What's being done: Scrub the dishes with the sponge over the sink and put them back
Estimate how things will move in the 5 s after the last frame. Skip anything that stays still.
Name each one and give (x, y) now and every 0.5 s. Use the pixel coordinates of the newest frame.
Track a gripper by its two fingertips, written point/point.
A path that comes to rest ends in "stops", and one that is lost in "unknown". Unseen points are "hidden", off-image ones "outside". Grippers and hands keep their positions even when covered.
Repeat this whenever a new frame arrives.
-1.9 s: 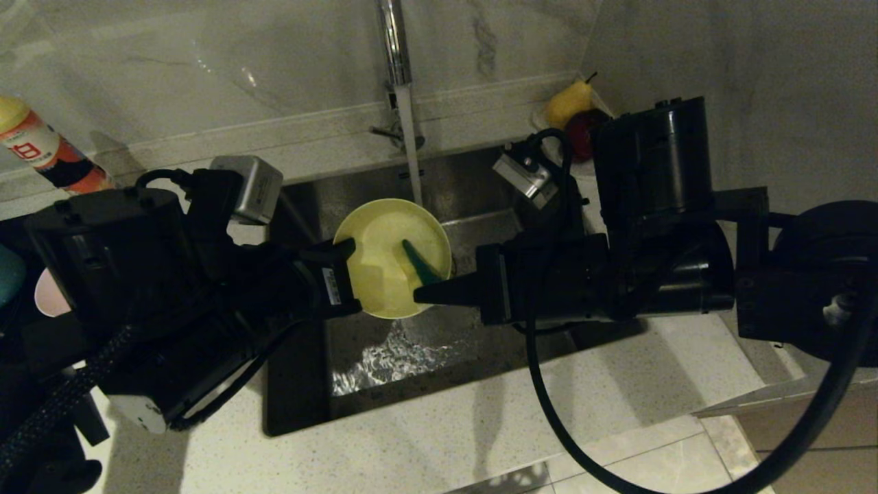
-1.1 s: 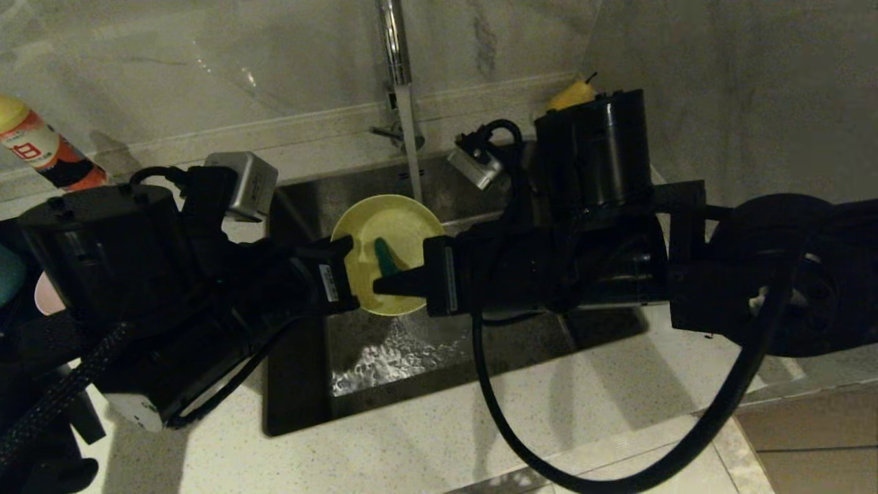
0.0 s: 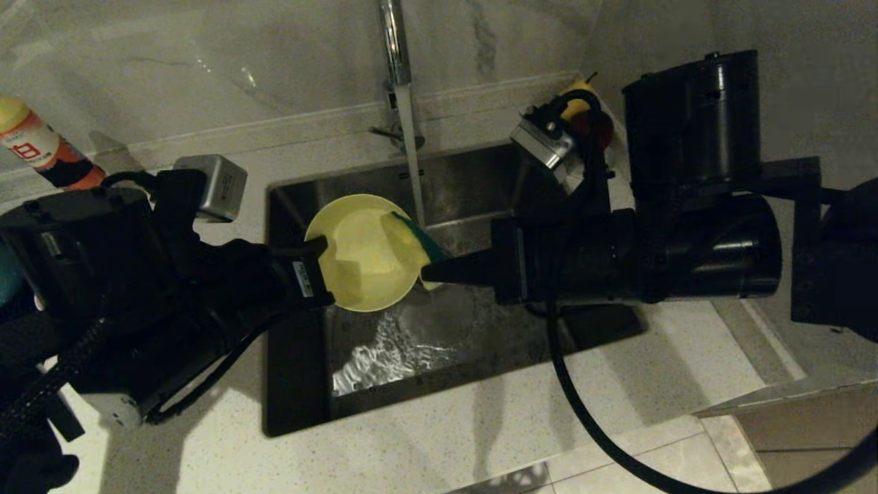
yellow bowl: (364, 252) (369, 240) (384, 228) (407, 227) (409, 231) (405, 231) (398, 231) (373, 211) (337, 172) (298, 131) (263, 94)
green and yellow sponge: (414, 250) (473, 248) (531, 253) (565, 263) (577, 257) (589, 250) (603, 245) (605, 265) (600, 281) (596, 287) (595, 290)
robot's left gripper: (319, 241)/(320, 241) (314, 245)/(315, 245) (344, 231)/(344, 231) (374, 236)/(375, 236) (374, 243)/(375, 242) (370, 241)/(371, 241) (361, 241)/(362, 241) (336, 215)/(336, 214) (288, 160)/(289, 160) (256, 139)/(257, 139) (208, 92)/(210, 92)
robot's right gripper: (427, 279)/(428, 279) (466, 252)/(467, 252) (541, 278)/(542, 278) (580, 297)/(580, 297) (586, 289)/(586, 289) (605, 272)/(605, 272) (615, 273)/(615, 273) (614, 298)/(615, 298) (611, 314)/(611, 314) (608, 318)/(608, 318) (608, 321)/(608, 320)

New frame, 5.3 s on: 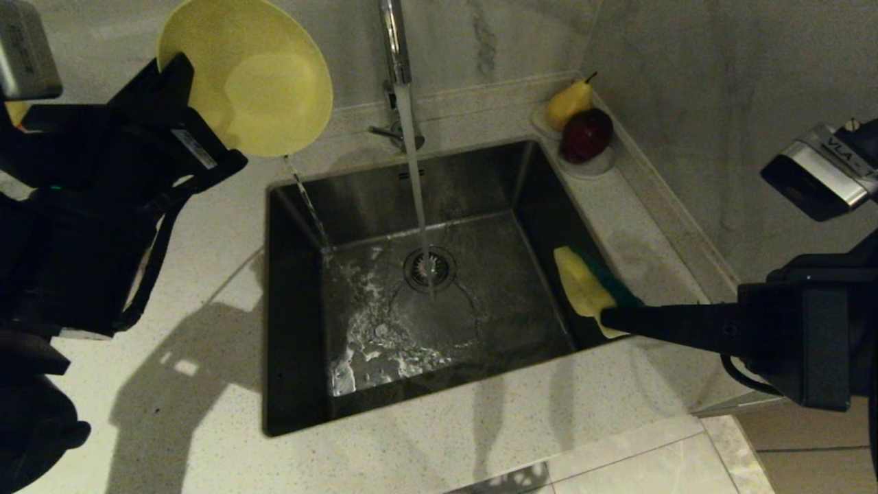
yellow bowl: (244, 74) (270, 138) (274, 192) (184, 230) (129, 262) (133, 284) (145, 301) (152, 305) stops
green and yellow sponge: (594, 291) (589, 299) (594, 302) (594, 304) (589, 306) (581, 309) (580, 310) (583, 308) (604, 303) (627, 307) (636, 307)
robot's left gripper: (181, 64)/(183, 64) (222, 135)/(223, 135) (229, 192)/(230, 192) (107, 240)/(108, 239) (80, 295)/(81, 294) (91, 317)/(92, 316) (99, 327)/(100, 326) (82, 338)/(117, 308) (40, 250)/(111, 216) (143, 168)/(223, 170) (182, 154)/(226, 159)
robot's right gripper: (606, 323)/(607, 322) (602, 332)/(602, 332) (609, 336)/(610, 336) (610, 334)/(611, 334) (597, 337)/(597, 336) (589, 338)/(589, 338) (588, 340)/(589, 340) (589, 338)/(590, 338) (615, 337)/(616, 337) (643, 343)/(643, 343) (645, 339)/(646, 339)

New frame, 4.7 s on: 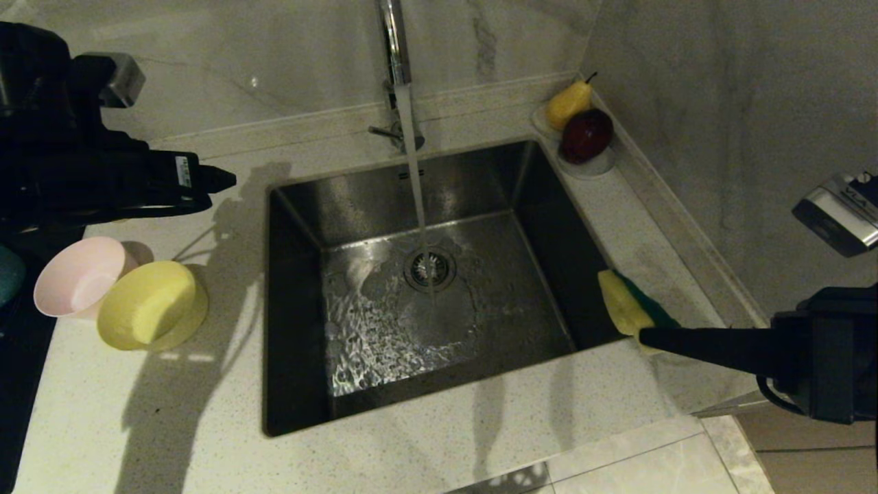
green and yellow sponge: (635, 309) (636, 306) (632, 321) (634, 326) (643, 327) (646, 322) (666, 317) (691, 311) (716, 306) (710, 330) (701, 351)
robot's left gripper: (149, 172)/(229, 177) (192, 136)/(205, 138) outside outside outside outside stops
robot's right gripper: (646, 340)/(646, 340) (646, 337)/(646, 337) (644, 354)/(644, 354) (643, 359)/(643, 359) (653, 362)/(653, 361) (655, 355)/(655, 355) (662, 362)/(662, 361) (684, 347)/(685, 347) (712, 342)/(713, 342) (703, 364)/(705, 364) (696, 387)/(697, 386)

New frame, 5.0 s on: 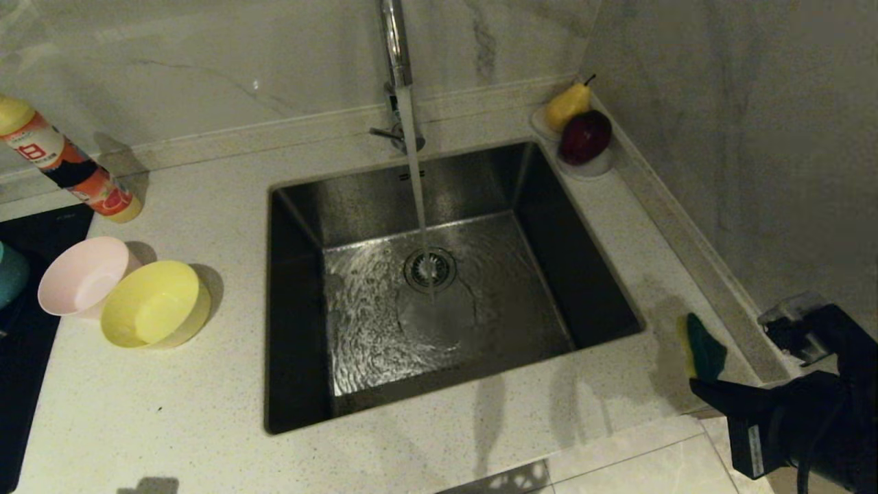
green and yellow sponge: (701, 351) (697, 363) (694, 362) (680, 345) (663, 324) (665, 302) stops
robot's right gripper: (696, 387)/(697, 386) (695, 401)/(697, 400) (698, 399)/(700, 398) (684, 378)/(685, 377) (661, 356)/(662, 355) (667, 331)/(668, 330) (665, 330)/(666, 329) (654, 337)/(680, 320) (644, 345)/(693, 314) (628, 347)/(687, 318) (626, 348)/(689, 322)

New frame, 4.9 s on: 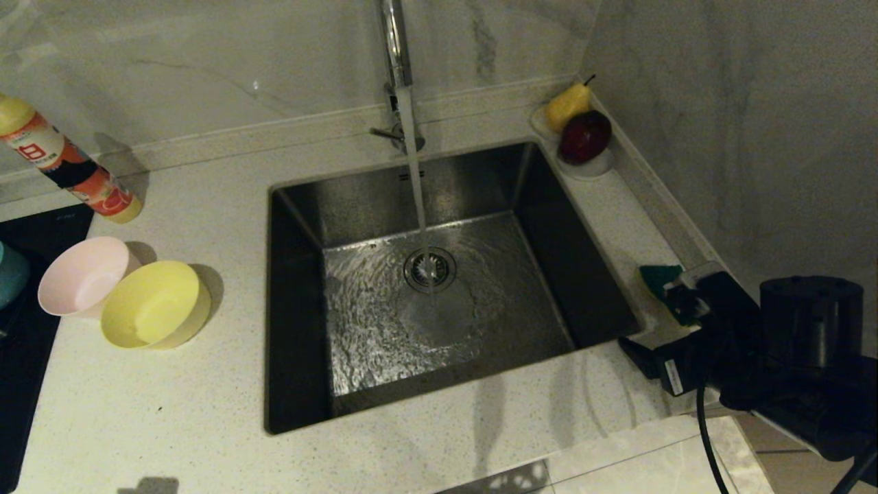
robot's right gripper: (625, 349)/(688, 323) (617, 340)/(684, 320) (612, 326)/(682, 311) (633, 291)/(703, 272) (736, 261)/(748, 258) (831, 361)/(833, 360) outside outside outside outside outside

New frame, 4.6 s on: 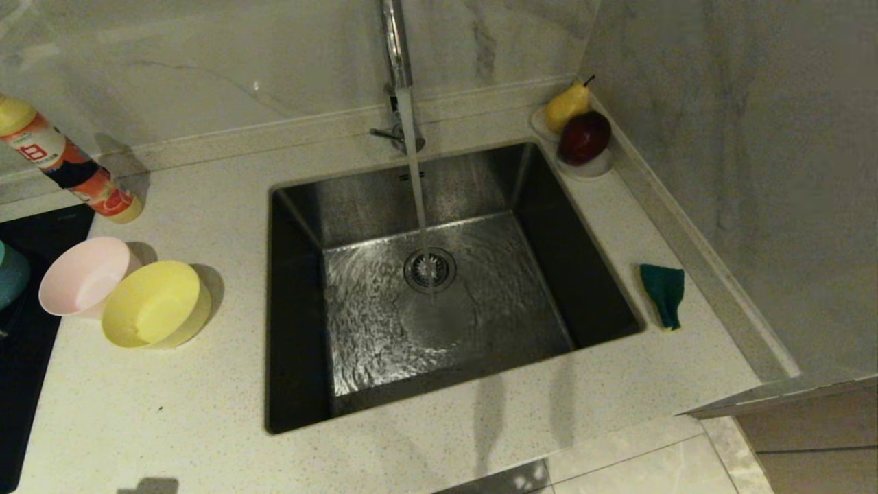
robot's left gripper: outside outside outside outside outside outside outside (53, 228)/(53, 227) (264, 176)/(265, 175) (327, 206)/(327, 205) (347, 215)/(347, 215)

